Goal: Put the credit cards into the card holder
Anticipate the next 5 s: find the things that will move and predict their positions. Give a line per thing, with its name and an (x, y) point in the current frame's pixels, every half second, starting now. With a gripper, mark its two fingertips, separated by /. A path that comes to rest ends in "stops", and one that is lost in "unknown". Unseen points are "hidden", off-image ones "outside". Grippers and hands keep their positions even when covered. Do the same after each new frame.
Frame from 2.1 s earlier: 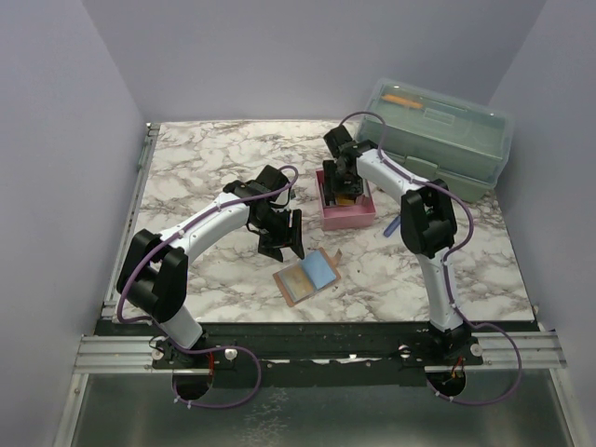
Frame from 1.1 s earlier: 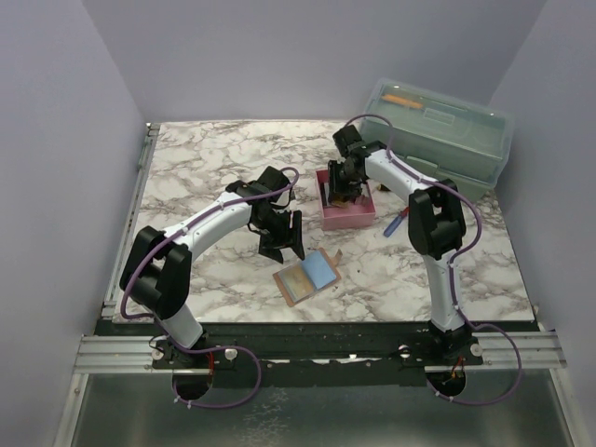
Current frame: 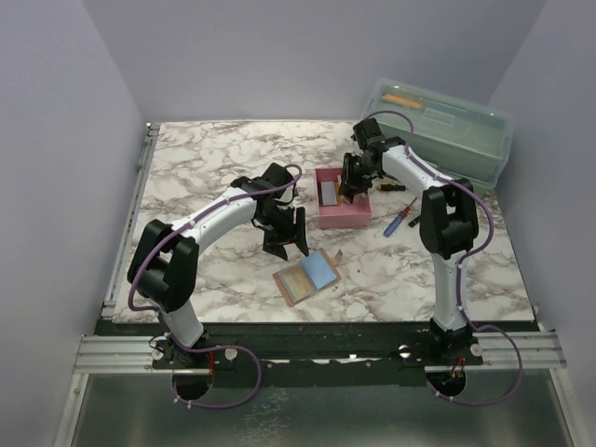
robot's left gripper: (287, 258)/(307, 254) (288, 258)/(308, 255) (289, 258)/(309, 254) (289, 258)/(309, 254) (287, 262)/(306, 258) (283, 265)/(303, 262) (283, 266)/(302, 263) (283, 265)/(303, 262) (284, 264)/(304, 261) (286, 266)/(304, 259) (289, 279)/(299, 275)
robot's right gripper: (341, 193)/(347, 194) (340, 193)/(350, 196) (339, 187)/(354, 189) (345, 175)/(360, 173) (346, 186)/(360, 181) (355, 184)/(362, 181) (358, 181)/(360, 181) (358, 181)/(358, 181) (355, 180)/(355, 180) (352, 178)/(352, 178) (326, 243)/(326, 243)

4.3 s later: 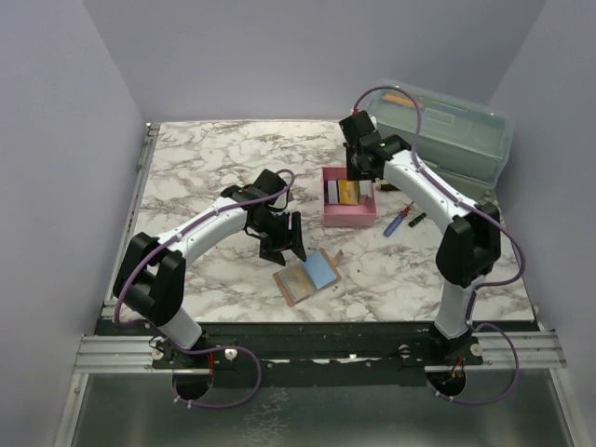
black credit card: hidden hidden (317, 269) (316, 271) (314, 273) (313, 272) (313, 273) (312, 275) (308, 274) (305, 273) (302, 276)
robot's left gripper: (286, 264)/(305, 259) (288, 273)/(302, 266) (283, 291)/(292, 287) (283, 292)/(291, 288) (283, 292)/(291, 288) (283, 292)/(291, 289) (282, 291)/(290, 288) (281, 291)/(290, 288) (281, 291)/(290, 288) (281, 292)/(289, 289) (273, 284)/(286, 279)
robot's right gripper: (357, 176)/(357, 176) (335, 200)/(335, 200) (323, 260)/(323, 260) (317, 267)/(317, 267) (316, 269)/(316, 269) (315, 269)/(315, 269) (314, 267)/(314, 267) (315, 271)/(315, 271) (312, 269)/(312, 269) (308, 269)/(308, 269) (308, 271)/(311, 271)

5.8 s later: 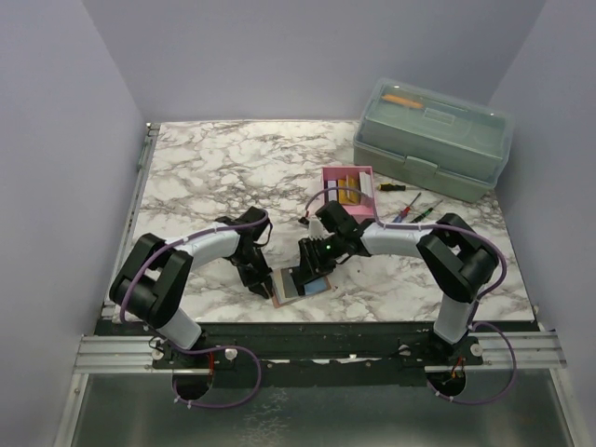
brown card holder with blue sleeves: (300, 284) (299, 280) (297, 272) stops
robot's left gripper: (267, 296)/(271, 294) (270, 297)/(273, 295) (263, 294)/(277, 288) (268, 275)/(289, 269) (268, 271)/(290, 267) (267, 272)/(289, 268) (268, 272)/(290, 269) (269, 271)/(290, 267) (271, 271)/(292, 267) (272, 270)/(293, 265) (280, 259)/(301, 250)
robot's right gripper: (296, 283)/(303, 282) (284, 281)/(291, 280) (297, 226)/(318, 223) (353, 176)/(372, 175) (348, 183)/(365, 179) (351, 188)/(368, 182) (359, 188)/(370, 184) (364, 186)/(368, 184) stops

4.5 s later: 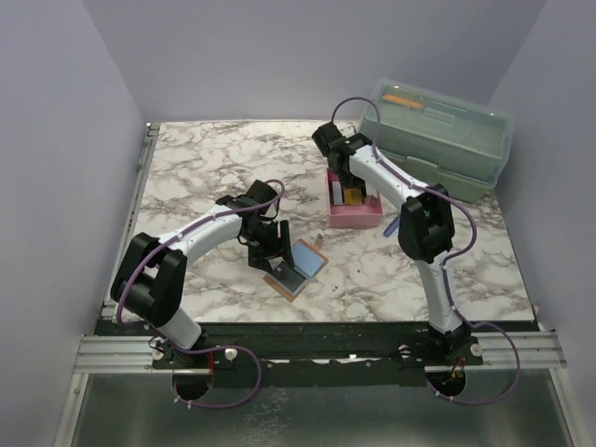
pink card box: (354, 197) (354, 197) (354, 197) (354, 197) (354, 197) (355, 196) (358, 194) (365, 193) stops
black credit card: hidden hidden (321, 189) (319, 192) (309, 223) (296, 267) (294, 276) (293, 277) stops
robot's left gripper: (272, 270)/(293, 265) (280, 260)/(300, 251) (310, 211)/(319, 195) (313, 196)/(316, 187) (298, 214)/(298, 214) (292, 269)/(292, 269) (289, 279)/(289, 278) (290, 276)/(290, 276) (288, 275)/(289, 275) (286, 276)/(286, 276) (285, 270)/(285, 270)
robot's right gripper: (363, 185)/(363, 185) (366, 182)/(366, 182) (332, 182)/(332, 182) (327, 191)/(327, 191) (321, 205)/(328, 207) (307, 256)/(310, 256) (318, 265)/(318, 265) (324, 268)/(324, 268) (322, 260)/(328, 261) (308, 231)/(322, 228) (330, 242)/(330, 242)

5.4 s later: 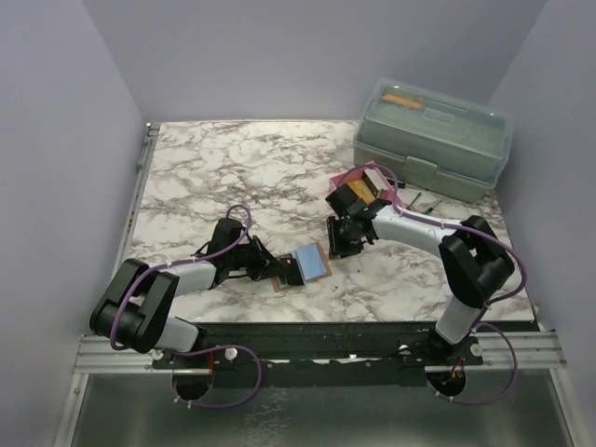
black credit card: (291, 271) (291, 272) (291, 272) (291, 273) (292, 272) (293, 270) (294, 267) (295, 264) (296, 263) (299, 262) (305, 261)
robot's left gripper: (288, 269)/(288, 269) (288, 270)/(288, 270) (287, 268)/(287, 268) (287, 271)/(288, 271) (289, 270)/(289, 270) (289, 269)/(289, 269) (291, 264)/(292, 264) (291, 260)/(291, 260) (292, 259)/(292, 259) (295, 259)/(296, 259) (300, 259)/(301, 258)
robot's right gripper: (332, 255)/(342, 255) (320, 238)/(322, 237) (315, 258)/(315, 258) (314, 259)/(314, 259) (313, 259)/(313, 259) (313, 259)/(313, 259) (313, 259)/(313, 259) (312, 260)/(312, 260) (311, 261)/(315, 260) (323, 264)/(327, 264) (321, 264)/(321, 264)

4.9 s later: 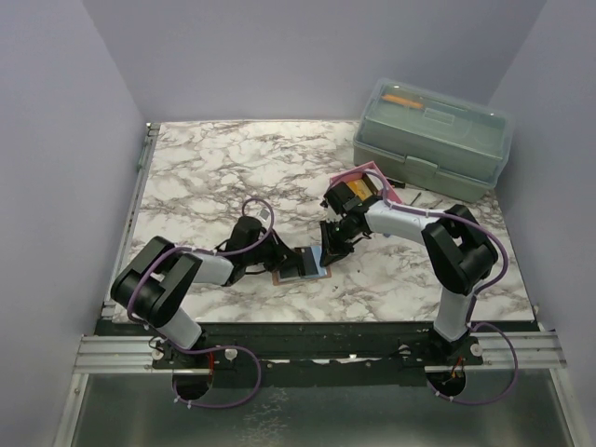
brown card holder with blue sleeves: (301, 264) (299, 262) (297, 260) (294, 258) (292, 256) (293, 250) stops
black credit card: (289, 266) (287, 264) (285, 261) (282, 259) (280, 258) (281, 251) stops
black credit card: (304, 262) (306, 260) (305, 258) (304, 256) (304, 252) (303, 247) (304, 247) (304, 246) (304, 246) (302, 246) (293, 248)
robot's left gripper: (301, 259)/(302, 259) (301, 258)/(305, 256) (305, 256)/(315, 252) (294, 254)/(308, 247) (293, 251)/(302, 245) (290, 241)/(301, 234) (295, 244)/(296, 244) (294, 247)/(295, 247) (294, 247)/(295, 247) (294, 247)/(295, 246) (274, 236)/(281, 230)
robot's right gripper: (321, 264)/(322, 264) (320, 264)/(320, 264) (321, 264)/(322, 264) (321, 260)/(323, 260) (317, 256)/(321, 256) (316, 244)/(320, 244) (310, 238)/(321, 239) (304, 238)/(313, 240) (304, 240)/(313, 242) (303, 243)/(309, 245) (287, 241)/(296, 243)

